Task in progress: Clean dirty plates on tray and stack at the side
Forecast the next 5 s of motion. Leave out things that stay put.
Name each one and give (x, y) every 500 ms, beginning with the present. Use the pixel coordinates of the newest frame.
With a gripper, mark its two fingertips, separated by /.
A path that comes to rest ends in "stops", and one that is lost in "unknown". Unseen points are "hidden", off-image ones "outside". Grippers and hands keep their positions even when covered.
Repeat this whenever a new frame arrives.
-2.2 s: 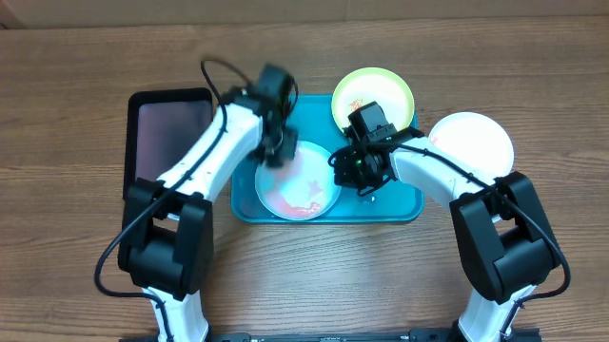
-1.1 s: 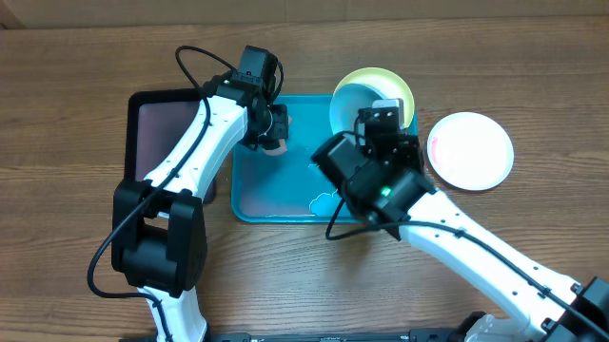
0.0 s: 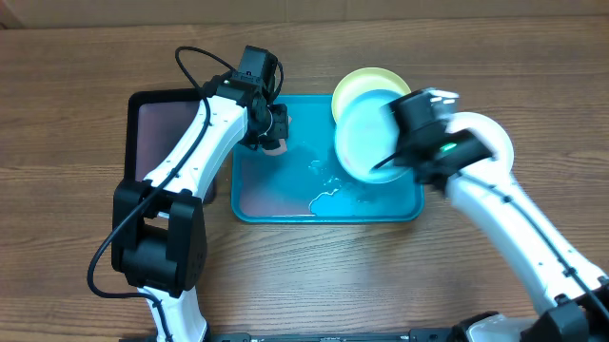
light blue plate: (375, 136) (407, 140) (439, 145) (465, 148) stops
yellow plate: (373, 105) (373, 105) (373, 105) (373, 105) (370, 109) (350, 136) (324, 176) (321, 173) (315, 166) (308, 163) (306, 163)
green and pink sponge: (276, 134) (276, 134) (276, 134) (276, 134) (276, 134) (276, 134) (276, 134) (276, 134) (279, 142) (285, 161) (292, 168)
robot's left gripper: (273, 134)/(274, 134) (274, 133)/(274, 133) (274, 133)/(274, 133) (274, 133)/(274, 133) (274, 133)/(274, 133) (274, 133)/(274, 132) (274, 132)/(274, 132) (274, 131)/(274, 131) (275, 132)/(275, 132) (279, 163)/(279, 163) (302, 158)/(302, 158)
robot's right gripper: (428, 145)/(428, 145) (514, 159)/(514, 159) (496, 169)/(508, 180) (438, 122)/(456, 134) (397, 132)/(411, 139) (392, 153)/(392, 153) (349, 179)/(370, 180) (360, 159)/(361, 159) (358, 164)/(358, 164) (349, 167)/(349, 167) (349, 167)/(349, 167)

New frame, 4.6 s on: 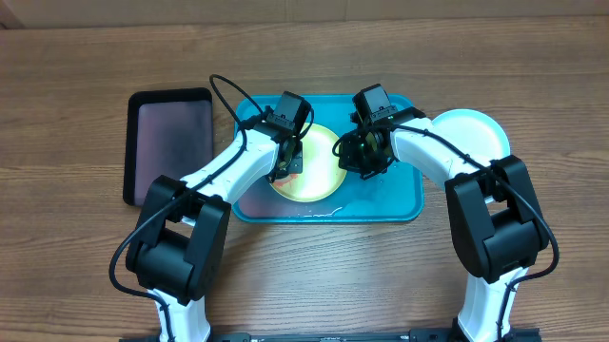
yellow plate: (306, 162) (306, 163) (306, 164) (305, 164) (304, 164) (303, 167) (299, 172) (300, 168) stops
green and pink sponge: (286, 165) (293, 169) (300, 172) (295, 168) (293, 161) (301, 164) (284, 170) (298, 161) (288, 163) (289, 162) (288, 138)
robot's left gripper: (278, 164)/(278, 164) (298, 153)/(298, 153) (286, 172)/(286, 172) (307, 152)/(307, 152) (283, 179)/(283, 179) (301, 154)/(301, 154) (275, 178)/(275, 178) (298, 158)/(298, 159) (278, 159)/(278, 160) (284, 161)/(284, 161) (286, 159)/(286, 159)

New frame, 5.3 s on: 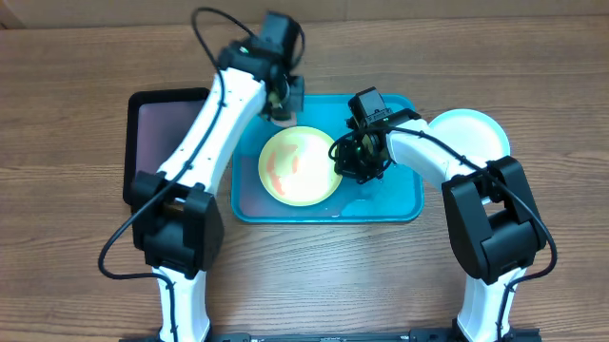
yellow plate: (301, 165) (343, 148) (374, 133) (369, 114) (369, 121) (434, 121) (474, 133) (469, 145) stops
green and pink sponge: (285, 105) (277, 115) (276, 124) (276, 124) (277, 122) (277, 121) (277, 121) (266, 110) (213, 118) (178, 151) (181, 152)
robot's left gripper: (285, 105)/(285, 105) (277, 114)/(277, 114) (276, 124)/(277, 124) (276, 124)/(277, 124) (277, 123)/(277, 123) (278, 121)/(278, 121) (278, 120)/(278, 120) (272, 117)/(272, 117) (214, 113)/(214, 113) (175, 152)/(176, 151) (149, 158)/(193, 144)
robot's right gripper: (345, 173)/(345, 173) (396, 153)/(396, 153) (416, 140)/(416, 140) (407, 129)/(407, 129) (407, 134)/(407, 134) (466, 141)/(466, 141) (516, 165)/(516, 165) (481, 163)/(507, 182) (453, 134)/(490, 155) (409, 131)/(451, 145) (408, 131)/(450, 146)

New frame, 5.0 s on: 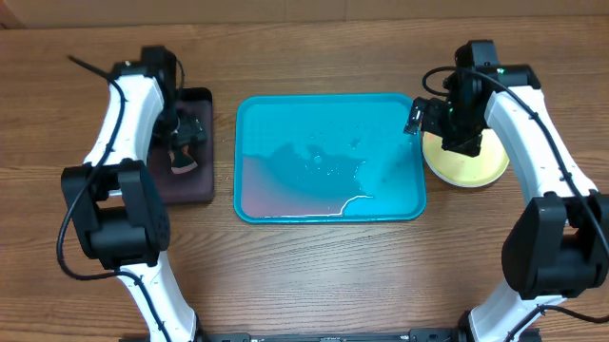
robot's left gripper: (149, 158)/(193, 144) (169, 67)/(230, 60) (177, 66)/(238, 61) (177, 66)/(238, 61) (177, 66)/(239, 61) (178, 66)/(240, 61) (178, 66)/(240, 61) (178, 66)/(240, 61) (175, 63)/(238, 59) (152, 83)/(217, 78) (137, 175)/(192, 165)
robot's right gripper: (408, 131)/(450, 146) (428, 84)/(479, 98) (452, 95)/(515, 107) (452, 107)/(517, 106) (435, 103)/(500, 76) (420, 189)/(473, 172) (425, 198)/(477, 187) stops

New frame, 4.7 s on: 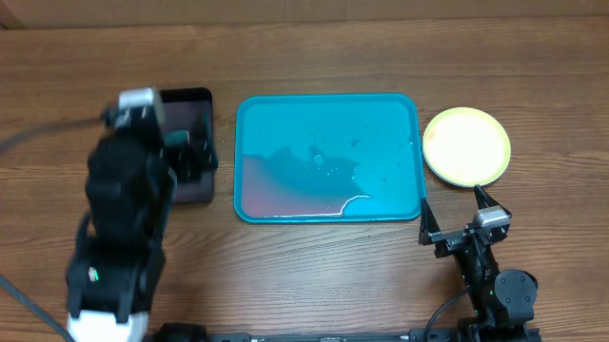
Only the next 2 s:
robot's left gripper: (141, 126)/(201, 118) (147, 192)/(200, 185) (159, 203)/(210, 199) stops

